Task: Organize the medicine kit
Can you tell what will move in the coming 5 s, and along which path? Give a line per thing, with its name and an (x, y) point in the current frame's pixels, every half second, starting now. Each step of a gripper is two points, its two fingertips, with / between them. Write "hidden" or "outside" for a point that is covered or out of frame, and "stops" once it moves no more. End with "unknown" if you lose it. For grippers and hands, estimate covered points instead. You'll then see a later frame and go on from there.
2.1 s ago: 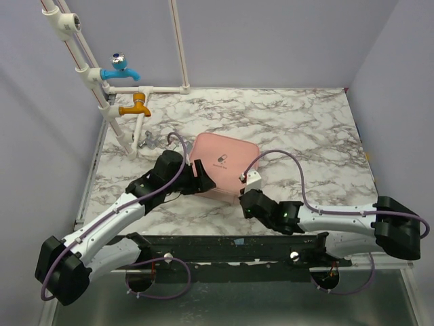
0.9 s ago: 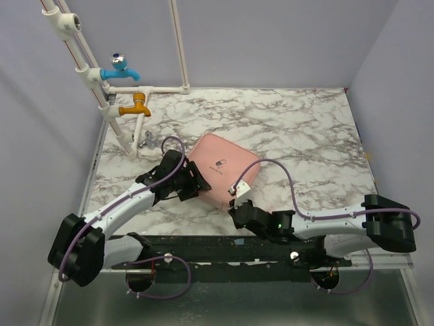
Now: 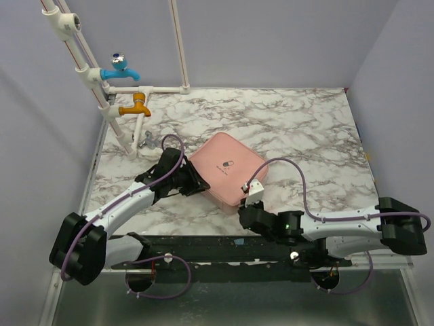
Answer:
pink medicine bag: (228, 171) (228, 170) (227, 166) (224, 163) (218, 163) (212, 164) (212, 163) (215, 163) (212, 161) (209, 162) (211, 165)
robot's left gripper: (204, 188)/(208, 185) (204, 188)/(208, 185) (204, 185)/(207, 183) (201, 188)/(206, 186) (194, 191)/(205, 186) (194, 197)/(205, 191) (200, 195)/(204, 192) (200, 193)/(202, 192) (198, 190)/(200, 189) (191, 191)/(193, 190) (189, 193)/(194, 191)
robot's right gripper: (239, 210)/(239, 210) (245, 204)/(245, 204) (251, 190)/(251, 190) (251, 185)/(251, 185) (235, 194)/(235, 194) (219, 197)/(219, 197) (217, 198)/(217, 198) (220, 196)/(220, 196) (230, 188)/(230, 188) (249, 173)/(249, 173) (252, 173)/(252, 173)

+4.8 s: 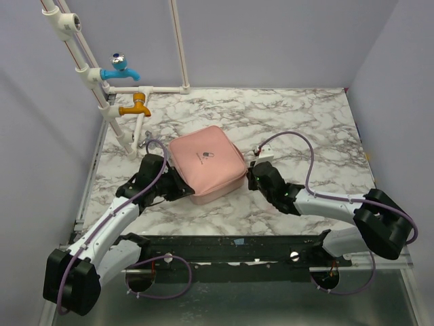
pink medicine bag: (208, 164) (216, 166) (215, 166) (216, 168) (219, 168) (227, 168) (231, 168) (231, 166) (227, 160) (225, 161) (223, 162)
robot's left gripper: (191, 192)/(193, 191) (189, 194)/(197, 189) (209, 202)/(218, 200) (218, 206)/(227, 204) (211, 201)/(220, 199) (198, 189)/(207, 186) (201, 179)/(204, 178) (202, 179)/(204, 178) (202, 175)/(204, 174) (198, 176)/(201, 175) (197, 178)/(199, 177)
robot's right gripper: (250, 173)/(250, 173) (255, 176)/(255, 176) (250, 183)/(250, 183) (249, 190)/(249, 190) (241, 203)/(241, 203) (228, 210)/(228, 210) (223, 207)/(223, 207) (230, 203)/(230, 203) (238, 192)/(238, 192) (251, 178)/(251, 178) (263, 161)/(263, 161)

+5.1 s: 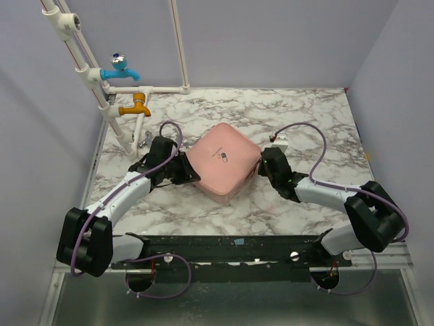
robot's left gripper: (197, 178)/(199, 177) (192, 178)/(201, 176) (213, 199)/(223, 198) (237, 200)/(245, 199) (236, 201)/(245, 201) (224, 194)/(233, 193) (206, 183)/(214, 181) (199, 183)/(209, 181) (195, 187)/(204, 185) (197, 185)/(206, 182) (198, 182)/(206, 179)
robot's right gripper: (263, 161)/(263, 161) (265, 163)/(265, 163) (265, 167)/(265, 167) (261, 174)/(261, 174) (255, 179)/(255, 179) (250, 187)/(250, 187) (237, 197)/(237, 197) stops

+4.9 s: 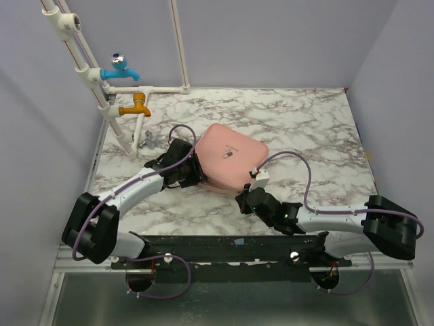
pink medicine bag: (230, 159) (230, 159) (230, 159) (226, 160) (219, 164) (214, 167) (213, 167) (214, 166) (222, 161) (232, 156) (241, 151)
robot's left gripper: (198, 182)/(206, 179) (201, 184)/(205, 183) (204, 183)/(204, 183) (201, 182)/(201, 182) (195, 186)/(195, 186) (194, 191)/(194, 191) (195, 191)/(195, 191) (197, 190)/(197, 190) (199, 191)/(199, 191) (207, 184)/(207, 184) (218, 172)/(218, 172)
robot's right gripper: (237, 197)/(237, 197) (237, 197)/(237, 197) (241, 196)/(241, 196) (245, 195)/(245, 195) (249, 184)/(249, 184) (250, 171)/(250, 171) (254, 157)/(254, 157) (253, 153)/(254, 152) (261, 158)/(269, 157) (270, 151)/(281, 151) (270, 154)/(283, 154)

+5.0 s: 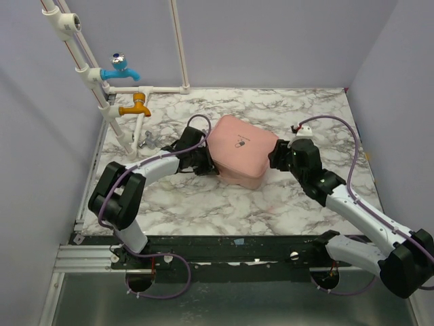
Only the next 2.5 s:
robot's left gripper: (219, 172)/(219, 172) (219, 169)/(224, 167) (208, 164)/(220, 163) (184, 153)/(205, 155) (162, 165)/(187, 168) (154, 169)/(179, 172)
robot's right gripper: (270, 154)/(283, 154) (266, 155)/(284, 156) (262, 157)/(284, 158) (265, 153)/(287, 157) (272, 154)/(293, 159) (273, 161)/(293, 165)

